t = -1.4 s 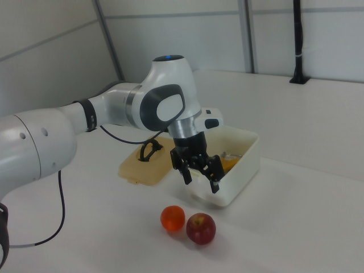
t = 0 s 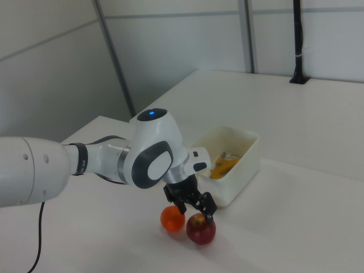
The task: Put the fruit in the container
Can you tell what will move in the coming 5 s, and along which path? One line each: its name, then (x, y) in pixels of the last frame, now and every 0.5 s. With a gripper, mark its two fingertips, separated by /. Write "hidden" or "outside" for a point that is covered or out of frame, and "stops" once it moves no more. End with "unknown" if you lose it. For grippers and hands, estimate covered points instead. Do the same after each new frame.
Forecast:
red apple: (201, 229) (202, 228) (204, 220) (207, 184) (210, 158) (212, 168) (215, 174) (217, 178) stops
orange: (173, 218) (173, 218) (173, 218) (173, 218) (173, 218) (173, 218) (173, 218) (173, 218) (172, 218) (171, 218) (177, 204)
gripper: (210, 221)/(186, 213) (215, 229)/(192, 224) (213, 223)/(190, 218) (208, 173)/(185, 167) (220, 159)/(199, 152) (220, 163)/(199, 154) (199, 174)/(176, 166) (178, 205)/(155, 199) (182, 223)/(158, 218) (182, 223)/(159, 219) (181, 222)/(162, 219)

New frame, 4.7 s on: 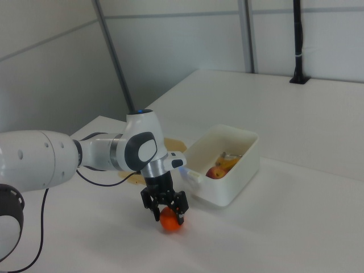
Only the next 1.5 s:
orange: (171, 218) (180, 197) (189, 175) (198, 154)
gripper: (181, 223)/(160, 220) (182, 216)/(163, 213) (190, 182)/(171, 177) (207, 161)/(188, 155)

